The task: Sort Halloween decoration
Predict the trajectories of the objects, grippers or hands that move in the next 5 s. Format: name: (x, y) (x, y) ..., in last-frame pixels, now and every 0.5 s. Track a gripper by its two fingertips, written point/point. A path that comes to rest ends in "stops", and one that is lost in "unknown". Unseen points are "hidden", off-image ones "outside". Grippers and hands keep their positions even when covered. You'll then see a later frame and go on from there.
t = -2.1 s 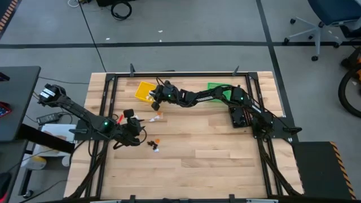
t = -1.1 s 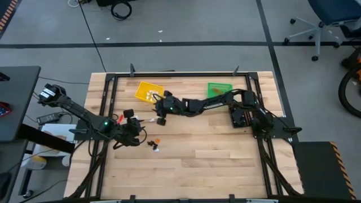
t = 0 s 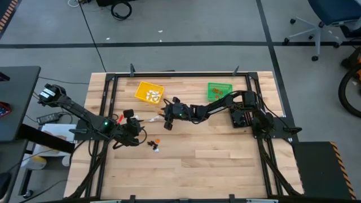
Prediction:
white ghost decoration: (157, 117) (157, 117) (157, 117) (157, 117) (157, 117) (157, 117) (157, 115) (149, 109) (146, 107) stops
robot's right gripper: (160, 113)/(162, 108) (161, 115)/(164, 110) (160, 117)/(163, 111) (160, 115)/(163, 109) (160, 116)/(163, 109) (158, 113)/(162, 106) (156, 114)/(160, 107) (155, 116)/(159, 110) (158, 118)/(159, 114) (159, 119)/(160, 115) (166, 118)/(167, 114)

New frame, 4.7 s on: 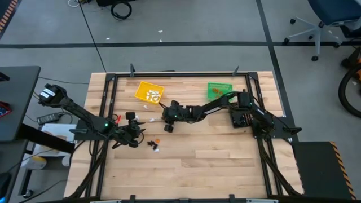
robot's left gripper: (145, 124)/(145, 129) (145, 124)/(146, 129) (145, 124)/(146, 129) (145, 124)/(146, 129) (145, 124)/(146, 129) (144, 119)/(145, 123) (140, 109)/(143, 112) (138, 100)/(141, 104) (140, 114)/(142, 118) (136, 116)/(138, 118) (134, 118)/(136, 121)
robot's right gripper: (162, 119)/(163, 115) (169, 115)/(170, 111) (186, 104)/(188, 101) (208, 93)/(211, 91) (218, 91)/(221, 88) (215, 91)/(221, 87) (183, 92)/(187, 86) (179, 106)/(181, 100) stops

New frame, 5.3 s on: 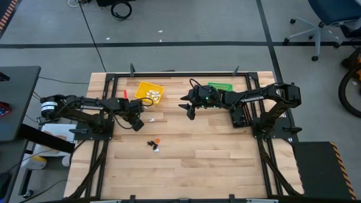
robot's left gripper: (134, 119)/(135, 120) (138, 118)/(138, 119) (148, 100)/(149, 101) (149, 91)/(149, 92) (148, 90)/(150, 93) (148, 85)/(151, 89) (156, 110)/(156, 114) (155, 121)/(156, 125) (153, 118)/(154, 122) (153, 121)/(153, 122) (152, 121)/(152, 122)

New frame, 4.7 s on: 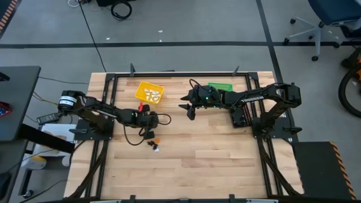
robot's left gripper: (152, 121)/(152, 122) (153, 120)/(153, 120) (155, 104)/(155, 105) (155, 94)/(155, 95) (152, 89)/(153, 94) (150, 107)/(151, 111) (143, 107)/(147, 110) (142, 104)/(147, 107) (143, 104)/(148, 107) (144, 105)/(148, 107) (144, 107)/(146, 109)

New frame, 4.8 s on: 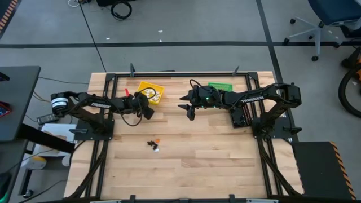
robot's left gripper: (144, 106)/(147, 108) (148, 109)/(148, 109) (150, 110)/(150, 111) (150, 111)/(150, 111) (151, 111)/(151, 111) (147, 111)/(150, 114) (147, 112)/(151, 115) (147, 113)/(150, 116) (147, 113)/(150, 116) (149, 114)/(149, 115) (150, 113)/(151, 114)

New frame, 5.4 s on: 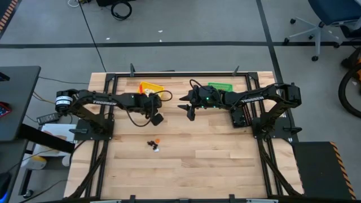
robot's left gripper: (156, 110)/(156, 110) (148, 96)/(149, 96) (154, 99)/(156, 102) (151, 137)/(151, 141) (149, 140)/(149, 144) (148, 142)/(148, 146) (148, 144)/(148, 144) (153, 134)/(153, 134) (155, 132)/(155, 132) (159, 133)/(159, 133) (169, 127)/(169, 127)
robot's right gripper: (178, 106)/(180, 100) (178, 106)/(180, 100) (178, 107)/(180, 100) (181, 105)/(183, 98) (180, 105)/(182, 98) (180, 105)/(182, 98) (180, 105)/(182, 98) (185, 115)/(186, 108) (181, 126)/(182, 119) (174, 135)/(174, 128) (173, 131)/(174, 124)

